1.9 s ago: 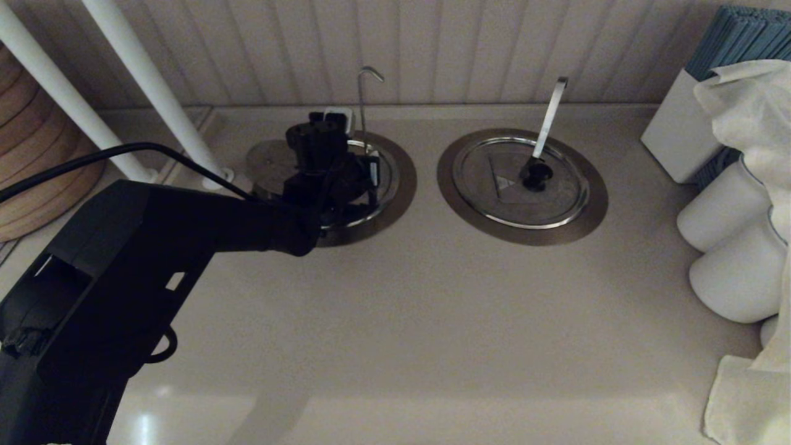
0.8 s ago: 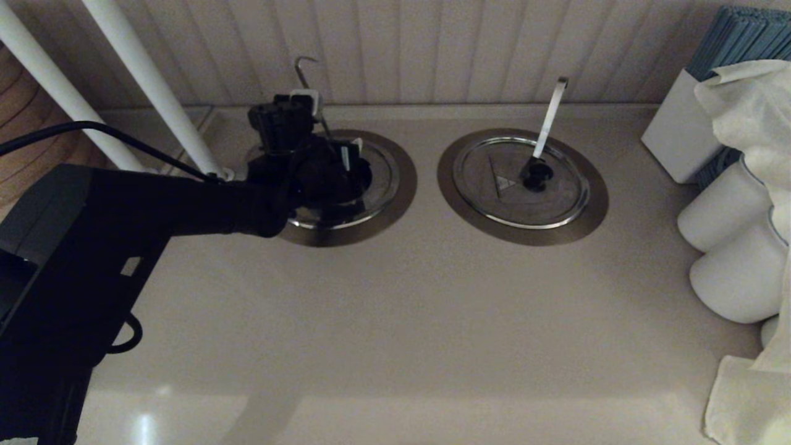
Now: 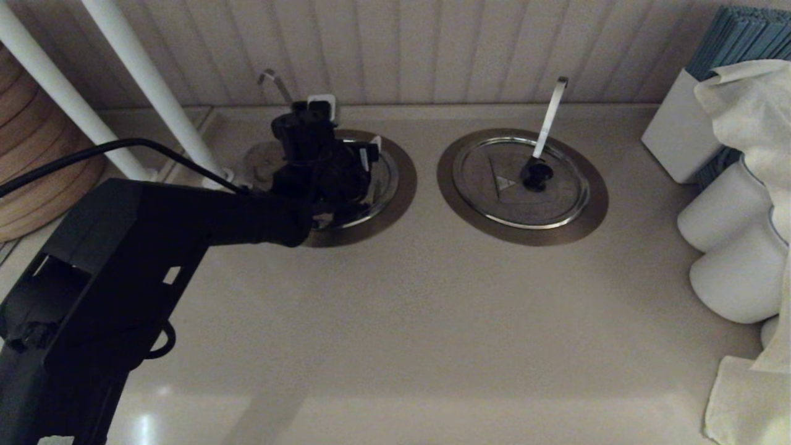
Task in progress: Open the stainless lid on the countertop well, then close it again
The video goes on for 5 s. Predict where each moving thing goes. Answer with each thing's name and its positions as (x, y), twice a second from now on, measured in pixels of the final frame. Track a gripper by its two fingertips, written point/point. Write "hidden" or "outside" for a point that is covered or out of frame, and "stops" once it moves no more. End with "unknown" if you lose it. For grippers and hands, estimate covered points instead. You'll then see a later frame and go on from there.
robot's left gripper: (331, 140)/(382, 139) (326, 122)/(380, 117) (326, 126)/(380, 122) (306, 122)/(358, 116) (292, 117)/(345, 111) (284, 112)/(341, 108) (271, 117)/(328, 113) (275, 127)/(329, 123) (303, 134)/(355, 128) (316, 135)/(367, 129) (325, 136)/(376, 129)

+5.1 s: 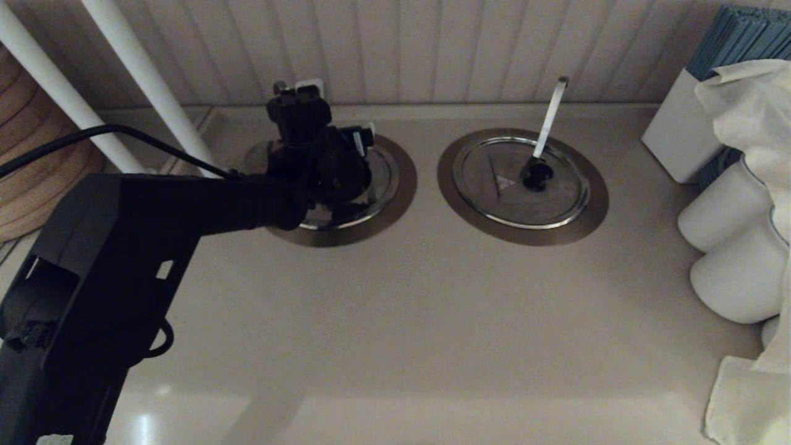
robot's left gripper: (323, 132)/(375, 125) (310, 122)/(363, 114) (311, 137)/(361, 131) (320, 148)/(368, 142) (335, 152)/(383, 147) (344, 153)/(393, 147) (338, 132)/(390, 124) (253, 119)/(311, 95) (223, 174)/(253, 124) (231, 184)/(261, 137) (248, 176)/(277, 129)

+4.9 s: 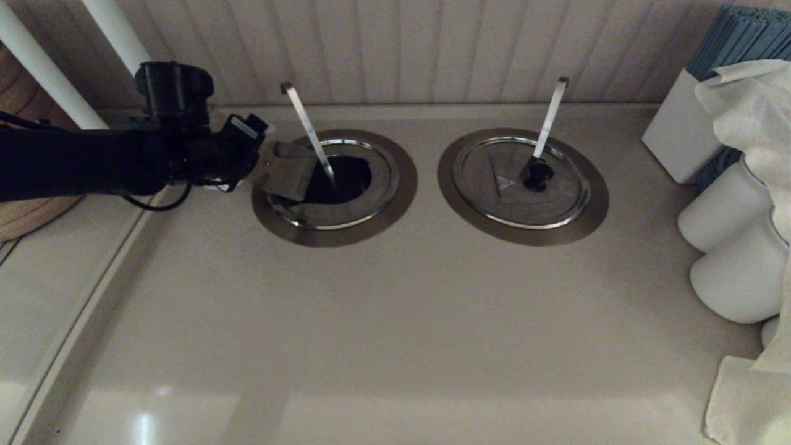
stainless hinged lid with black knob: (281, 171) (283, 166) (284, 161) (288, 160) (295, 159) (306, 160) (332, 173) stops
robot's left gripper: (245, 177)/(274, 131) (255, 172)/(284, 124) (273, 169)/(307, 122) (285, 171)/(321, 124) (289, 168)/(327, 120) (298, 173)/(339, 128) (312, 186)/(355, 145) (306, 173)/(350, 129) (283, 157)/(322, 112) (283, 139)/(317, 97) (310, 140)/(341, 105)

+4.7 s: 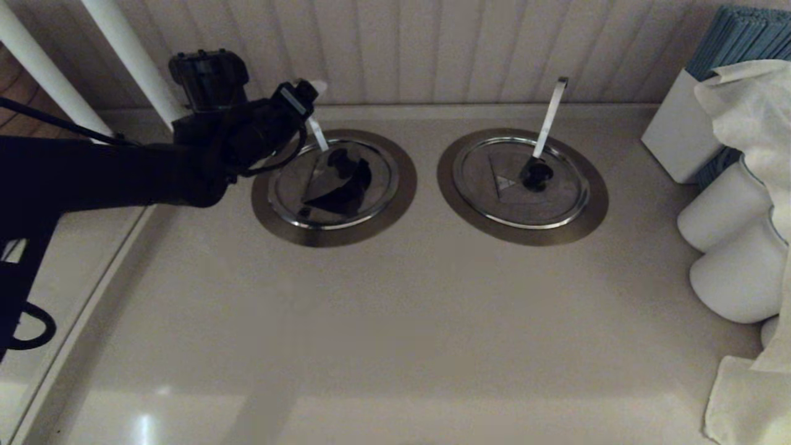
steel ladle with hooked handle: (320, 137) (320, 137) (320, 137) (325, 136) (334, 134) (336, 133) stops
robot's left gripper: (294, 128)/(326, 87) (314, 145)/(345, 111) (321, 153)/(351, 122) (325, 147)/(354, 115) (338, 146)/(368, 116) (347, 144)/(379, 113) (354, 140)/(388, 110) (326, 126)/(362, 98) (326, 138)/(366, 122) (342, 150)/(382, 136) (352, 153)/(393, 139)

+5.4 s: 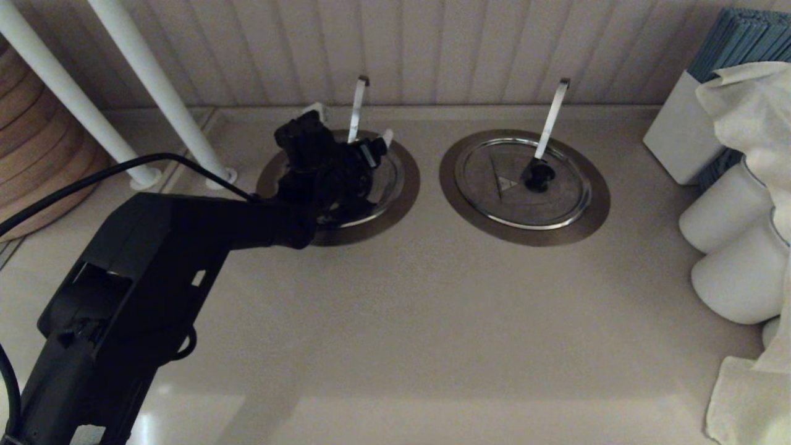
robot's left gripper: (360, 153)/(403, 140) (356, 150)/(398, 135) (346, 144)/(388, 128) (357, 151)/(403, 141) (355, 149)/(403, 143) (323, 127)/(369, 112) (313, 128)/(359, 112) (325, 131)/(368, 116) (339, 140)/(379, 130) (349, 139)/(389, 130) (361, 138)/(401, 130)

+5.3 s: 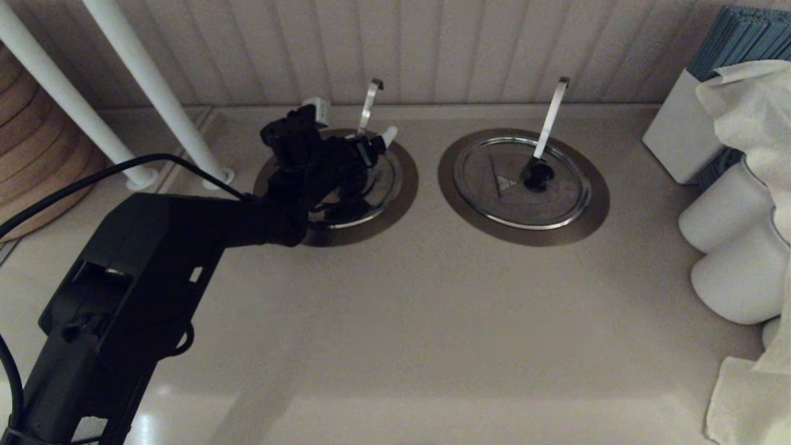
steel ladle with hooked handle: (362, 132) (367, 133) (370, 134) (374, 136) (379, 140) stops
robot's left gripper: (363, 138)/(403, 130) (367, 137)/(408, 129) (374, 139)/(415, 132) (379, 140)/(420, 133) (385, 143)/(428, 136) (376, 139)/(419, 132) (360, 139)/(400, 131) (351, 119)/(393, 109) (344, 118)/(388, 102) (370, 129)/(414, 119) (371, 137)/(418, 146)

